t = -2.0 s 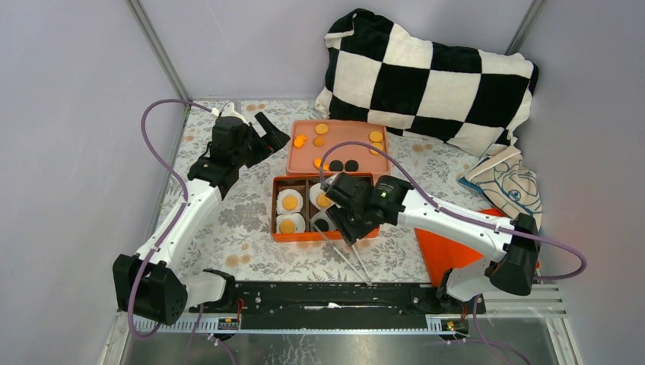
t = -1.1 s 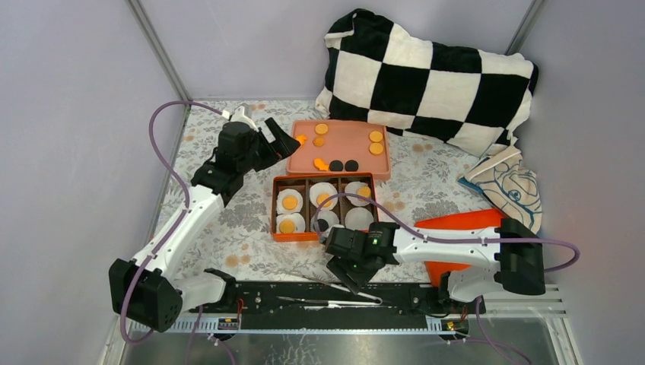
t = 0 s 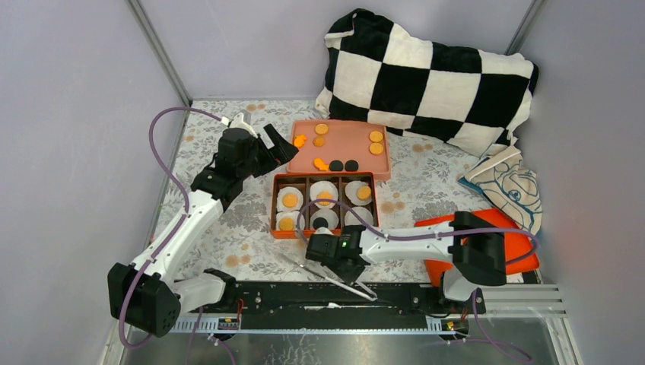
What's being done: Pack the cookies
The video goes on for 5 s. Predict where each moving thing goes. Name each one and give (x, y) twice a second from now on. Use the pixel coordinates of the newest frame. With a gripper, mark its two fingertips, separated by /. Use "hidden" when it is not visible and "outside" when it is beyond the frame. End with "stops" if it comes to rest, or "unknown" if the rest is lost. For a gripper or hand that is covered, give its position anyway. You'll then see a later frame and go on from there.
metal tongs: (331, 277) (331, 214) (420, 216) (418, 199) (417, 191) (417, 190) (416, 189) (409, 181) (399, 170) (392, 165) (389, 168)
robot's left gripper: (275, 160)/(297, 148) (277, 160)/(299, 149) (286, 161)/(307, 151) (290, 162)/(311, 152) (291, 163)/(312, 153) (295, 165)/(316, 155) (295, 163)/(316, 153) stops
robot's right gripper: (353, 277)/(353, 277) (367, 231)/(367, 231) (426, 226)/(426, 226) (427, 206)/(427, 206) (424, 204)/(432, 205) (419, 186)/(441, 189) (410, 207)/(428, 210) (416, 203)/(421, 203) (397, 195)/(406, 194) (390, 179)/(398, 178) (386, 185)/(398, 183)

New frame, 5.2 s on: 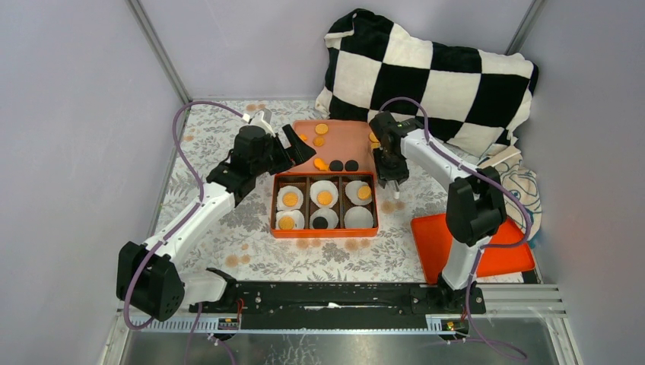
metal tongs: (387, 169) (388, 163) (378, 221) (377, 239) (377, 247) (376, 260) (372, 253) (364, 201) (389, 171) (386, 171) (391, 167)
round yellow cookie: (376, 148) hidden (354, 212) (356, 216) hidden hidden hidden (353, 218) stops
robot's left gripper: (293, 160)/(315, 151) (293, 159)/(314, 150) (293, 160)/(314, 151) (294, 160)/(315, 151) (294, 160)/(316, 151) (294, 160)/(316, 151) (294, 162)/(315, 154) (295, 163)/(316, 154) (293, 161)/(316, 153) (283, 144)/(308, 136) (271, 136)/(295, 126)
robot's right gripper: (385, 186)/(396, 185) (385, 175)/(395, 174) (375, 233)/(385, 229) (378, 257)/(389, 254) (377, 253)/(393, 247) (374, 252)/(391, 247) (387, 268)/(387, 268) (381, 224)/(381, 224) (401, 182)/(401, 182) (393, 180)/(400, 180) (394, 172)/(412, 172)

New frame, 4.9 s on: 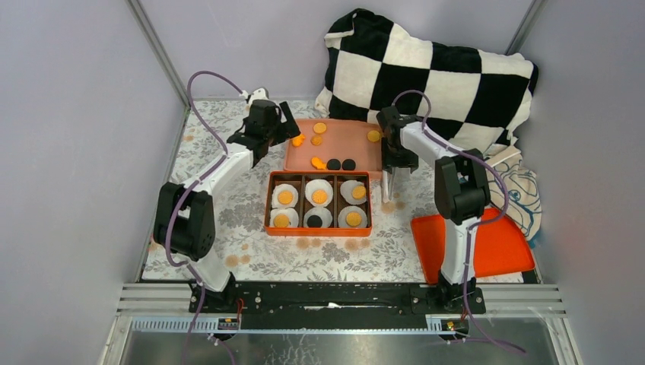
metal tongs: (387, 166) (415, 171) stops
orange box lid: (472, 245) (472, 245) (472, 245) (469, 245) (469, 245) (469, 245) (469, 245) (468, 245) (464, 243) (442, 230) (400, 211)
robot's left gripper: (272, 135)/(295, 126) (285, 135)/(309, 127) (293, 147)/(318, 141) (285, 137)/(313, 131) (289, 73)/(318, 63) (273, 116)/(300, 106) (251, 150)/(276, 139) (240, 169)/(263, 159) (249, 176)/(274, 167) (283, 169)/(308, 164) (327, 177)/(349, 177)
robot's right gripper: (393, 172)/(411, 171) (399, 197)/(419, 198) (401, 252)/(422, 255) (400, 251)/(418, 254) (405, 241)/(413, 240) (401, 233)/(414, 231) (400, 244)/(414, 246) (403, 237)/(417, 240) (407, 243)/(407, 243) (393, 221)/(393, 221) (357, 216)/(357, 216)

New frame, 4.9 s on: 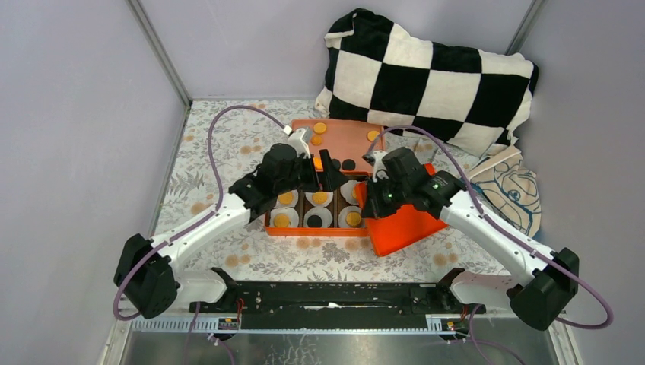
orange box lid: (402, 211) (389, 209) (376, 205) (376, 199) (372, 205) (368, 174) (368, 167) (374, 164) (363, 132) (334, 140) (314, 160)
robot's left gripper: (325, 178)/(347, 178) (336, 172)/(357, 175) (336, 180)/(356, 184) (353, 179)/(359, 180) (350, 182)/(353, 182) (352, 148)/(354, 148) (346, 148)/(349, 148) (337, 140)/(354, 136) (277, 77)/(283, 76) (249, 117)/(249, 117) (253, 139)/(253, 139)
robot's right gripper: (363, 215)/(363, 215) (348, 224)/(348, 224) (348, 223)/(348, 223) (344, 221)/(344, 221) (347, 208)/(357, 198) (332, 222)/(345, 208) (348, 205)/(358, 198) (361, 194)/(363, 193) (359, 170)/(363, 169) (350, 156)/(353, 155) (331, 169)/(333, 170)

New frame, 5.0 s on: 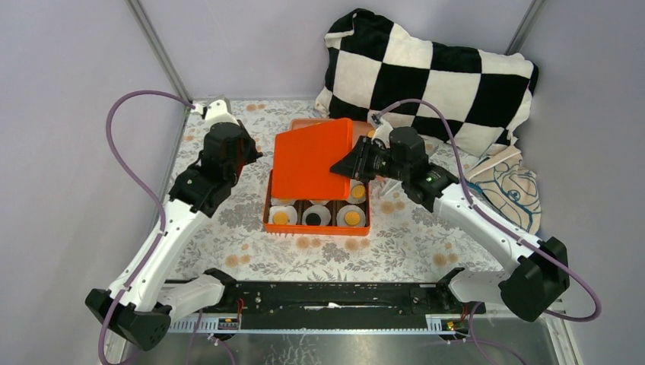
orange compartment box: (317, 203) (317, 203) (321, 204) (328, 204) (330, 204) (331, 203) (333, 203) (335, 203) (328, 202) (308, 201) (306, 201)
round yellow cookie: (352, 218) (352, 218) (356, 218) (361, 218) hidden (365, 219) (368, 219) (369, 219) (362, 218) (342, 217) (341, 217)
orange box lid: (312, 161) (296, 173) (304, 190) (317, 191) (323, 192) (331, 179) (342, 146) (367, 123) (367, 148) (364, 155) (361, 154)
robot's left gripper: (253, 140)/(253, 140) (258, 143)/(258, 143) (263, 151)/(263, 151) (286, 172)/(286, 172) (286, 178)/(286, 178) (284, 176)/(284, 176) (283, 175)/(283, 175) (303, 183)/(303, 183) (284, 181)/(284, 181) (265, 176)/(265, 176) (276, 146)/(276, 146)
robot's right gripper: (331, 168)/(333, 169) (323, 173)/(324, 174) (335, 189)/(336, 191) (353, 198)/(354, 200) (358, 198)/(359, 199) (363, 188)/(363, 189) (366, 144)/(365, 146) (396, 133)/(396, 134) (393, 155)/(393, 156) (392, 164)/(393, 165) (392, 165)/(392, 166)

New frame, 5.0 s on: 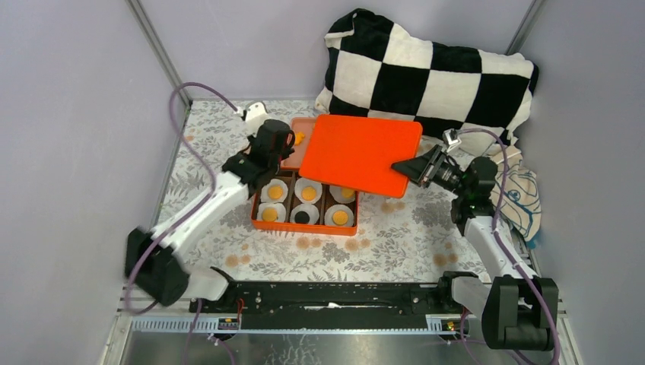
orange compartment box: (306, 201) (306, 201) (306, 201) (306, 201) (318, 203) (320, 203) (321, 203) (321, 203) (321, 204) (318, 205) (324, 206)
round yellow cookie: (341, 217) (341, 217) (341, 217) (341, 217) hidden (356, 219) hidden hidden hidden hidden (359, 218)
orange box lid: (361, 154) (314, 191) (304, 189) (306, 191) (320, 192) (321, 189) (321, 193) (321, 194) (323, 194) (320, 195) (326, 195)
robot's left gripper: (279, 142)/(279, 142) (274, 159)/(274, 159) (272, 164)/(272, 164) (275, 168)/(275, 168) (282, 197)/(282, 197) (287, 194)/(287, 194) (295, 191)/(295, 191) (243, 169)/(243, 169) (265, 193)/(265, 193) (264, 196)/(264, 196) (269, 199)/(269, 199)
robot's right gripper: (391, 165)/(392, 166) (352, 187)/(352, 189) (337, 185)/(337, 186) (340, 190)/(340, 191) (355, 190)/(355, 196) (364, 181)/(367, 186) (390, 189)/(402, 194) (396, 202)/(398, 203) (379, 200)/(379, 200) (369, 196)/(369, 196) (381, 193)/(386, 195)

